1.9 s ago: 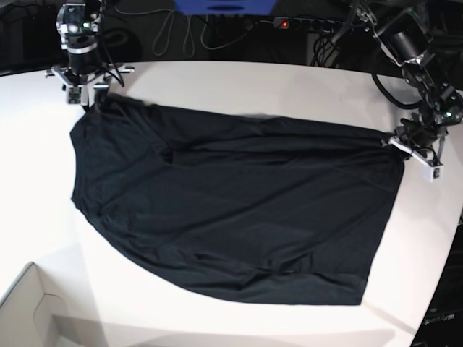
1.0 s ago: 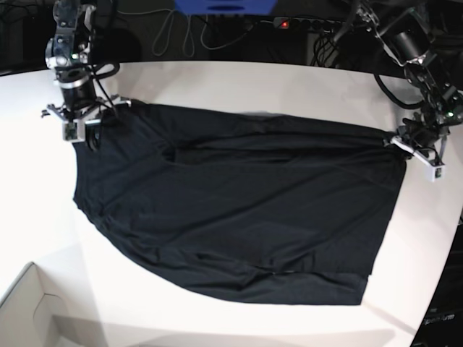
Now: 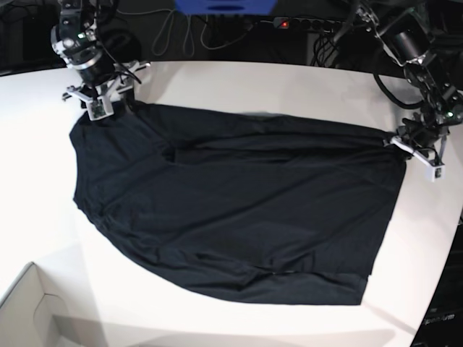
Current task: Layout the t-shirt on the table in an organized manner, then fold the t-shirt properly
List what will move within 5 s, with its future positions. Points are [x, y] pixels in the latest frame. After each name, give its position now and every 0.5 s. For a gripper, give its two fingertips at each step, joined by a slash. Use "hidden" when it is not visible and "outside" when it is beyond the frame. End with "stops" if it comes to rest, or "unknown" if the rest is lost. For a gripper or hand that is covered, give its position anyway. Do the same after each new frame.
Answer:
robot's right gripper: [131, 112]/[114, 117] [121, 120]/[120, 121] [125, 115]/[113, 119] [127, 117]/[111, 123] [120, 117]/[119, 117] [116, 132]/[115, 132] [111, 150]/[110, 151] [96, 140]/[95, 140] [86, 134]/[74, 136] [108, 122]/[86, 126] [117, 114]/[95, 117]

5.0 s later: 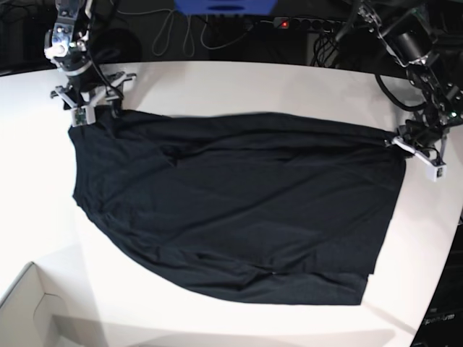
black long-sleeve t-shirt: [239, 200] [242, 194] [243, 178] [244, 170] [244, 166] stops
robot's left gripper: [398, 155]/[396, 155] [407, 150]/[404, 151] [411, 131]/[409, 131] [420, 117]/[417, 117] [428, 116]/[410, 118] [457, 130]/[437, 133] [458, 166]/[438, 170] [462, 161]/[443, 166] [438, 194]/[419, 197] [397, 221]/[379, 223] [411, 221]/[393, 226]
robot's right gripper: [117, 114]/[95, 117] [105, 108]/[103, 108] [104, 81]/[102, 82] [105, 70]/[103, 71] [106, 71]/[97, 74] [93, 85]/[71, 91] [112, 183]/[86, 189] [130, 234]/[109, 235] [138, 221]/[117, 223] [131, 217]/[123, 218] [131, 216]/[123, 217]

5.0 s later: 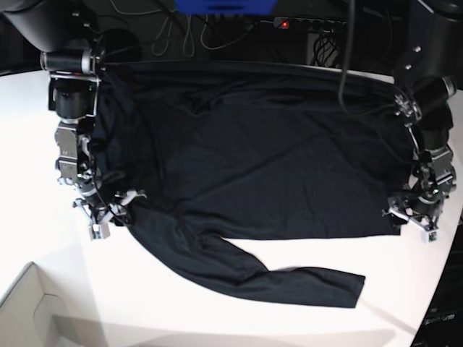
black long-sleeve t-shirt: [244, 166] [244, 166] [243, 166] [243, 164] [241, 151] [236, 140] [233, 131] [231, 126] [229, 126] stops
robot's left gripper: [411, 221]/[393, 226] [404, 217]/[388, 222] [392, 219]/[391, 220] [397, 215]/[396, 215] [406, 203]/[405, 203] [431, 179]/[430, 180] [430, 148]/[429, 148] [423, 126]/[422, 126] [420, 118]/[412, 119] [429, 112]/[408, 117] [431, 113]/[410, 118]
robot's right gripper: [131, 216]/[123, 217] [131, 214]/[123, 214] [126, 212]/[125, 212] [122, 199]/[121, 199] [96, 196]/[95, 197] [103, 165]/[102, 166] [101, 130]/[99, 131] [107, 111]/[106, 112] [115, 97]/[112, 98] [102, 112]/[82, 118] [146, 178]/[123, 188]

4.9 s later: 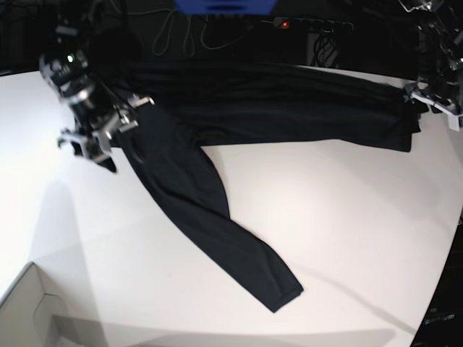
black long-sleeve t-shirt: [227, 126] [227, 126] [227, 126] [227, 126] [227, 126] [227, 126] [228, 124] [238, 118] [241, 116] stops
robot's left gripper: [431, 112]/[410, 117] [431, 116]/[410, 121] [430, 116]/[410, 121] [430, 116]/[409, 121] [430, 116]/[409, 121] [430, 115]/[409, 121] [430, 115]/[409, 120] [431, 115]/[410, 120] [431, 115]/[410, 120] [431, 115]/[410, 120] [440, 128]/[417, 132]
robot's right gripper: [139, 160]/[115, 169] [166, 207]/[146, 214] [195, 213]/[177, 219] [195, 221]/[176, 227] [184, 227]/[165, 230] [188, 225]/[181, 226] [182, 227]/[181, 228] [265, 168]/[264, 169] [305, 117]/[304, 118] [326, 84]/[317, 96] [301, 98]/[281, 119]

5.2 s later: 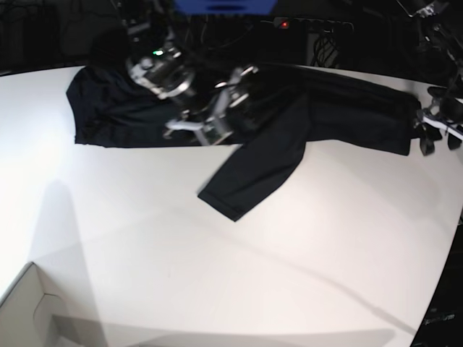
robot's left gripper: [447, 145]/[423, 149] [352, 214]/[323, 209] [226, 193]/[202, 172] [228, 199]/[203, 184] [221, 197]/[197, 182] [213, 203]/[212, 203] [326, 206]/[324, 206] [416, 167]/[415, 167] [419, 138]/[418, 138] [422, 129]/[421, 130] [442, 118]/[421, 127]
robot's right gripper: [257, 124]/[235, 140] [110, 159]/[86, 160] [68, 140]/[45, 137] [66, 132]/[43, 129] [67, 134]/[44, 131] [67, 140]/[44, 137] [78, 144]/[55, 142] stops

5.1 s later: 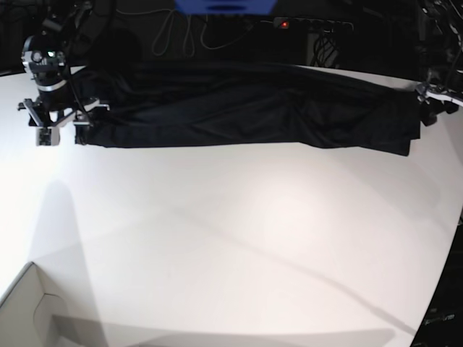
black long-sleeve t-shirt: [244, 108] [244, 108] [244, 109] [243, 111] [250, 112] [269, 112] [269, 114] [252, 115] [242, 113] [239, 112] [237, 112]
robot's left gripper: [445, 114]/[425, 123] [433, 121]/[410, 125] [418, 128]/[396, 130] [408, 128]/[398, 130] [417, 132]/[414, 133] [434, 122]/[432, 123] [445, 164]/[441, 165] [368, 150]/[364, 148] [306, 148]/[302, 145] [275, 140]/[271, 136] [261, 131]/[258, 127]
robot's right gripper: [79, 141]/[57, 140] [80, 142]/[57, 140] [80, 142]/[57, 140] [79, 142]/[56, 141] [70, 139]/[46, 138] [104, 113]/[80, 113] [93, 113]/[69, 113] [64, 115]/[41, 113] stops

